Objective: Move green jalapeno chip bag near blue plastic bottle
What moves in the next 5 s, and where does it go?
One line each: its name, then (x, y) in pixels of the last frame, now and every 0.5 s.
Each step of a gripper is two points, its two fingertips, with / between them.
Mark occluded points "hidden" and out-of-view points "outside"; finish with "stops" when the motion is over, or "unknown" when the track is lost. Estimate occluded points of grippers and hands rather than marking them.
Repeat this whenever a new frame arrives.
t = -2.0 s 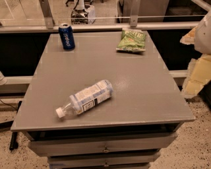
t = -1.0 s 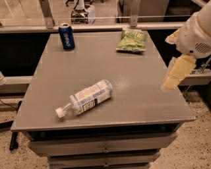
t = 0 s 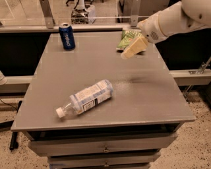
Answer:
robot gripper with yellow fingers: (123, 57)/(138, 25) (115, 53)/(132, 25) (113, 52)/(130, 27) (116, 56)/(130, 31) (118, 57)/(132, 33) (123, 50)/(128, 41) (125, 45)/(126, 43) (121, 48)/(122, 47) (121, 50)/(122, 49) (124, 53)/(128, 45) (123, 60)/(136, 34)

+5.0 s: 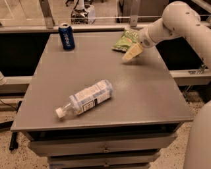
green jalapeno chip bag: (129, 41) (129, 41) (129, 41) (128, 42) (129, 41) (128, 44) (131, 52) (134, 63) (135, 68) (133, 73) (132, 80)
robot gripper with yellow fingers: (123, 60)/(136, 34) (122, 60)/(134, 37) (122, 59)/(131, 42) (123, 54)/(127, 46) (127, 46)/(128, 43) (131, 42)/(131, 40) (136, 49)/(136, 46) (141, 64)/(141, 60) (141, 69)/(141, 65) (141, 76)/(142, 72) (141, 85)/(141, 81)

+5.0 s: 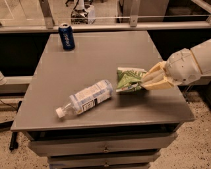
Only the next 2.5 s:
green jalapeno chip bag: (132, 80) (132, 87) (131, 92) (130, 96) (129, 97) (129, 98)
robot gripper with yellow fingers: (141, 85)/(141, 81) (141, 95)/(141, 90) (139, 106)/(135, 95) (137, 118)/(128, 98) (145, 116)/(130, 83) (158, 106)/(138, 58)

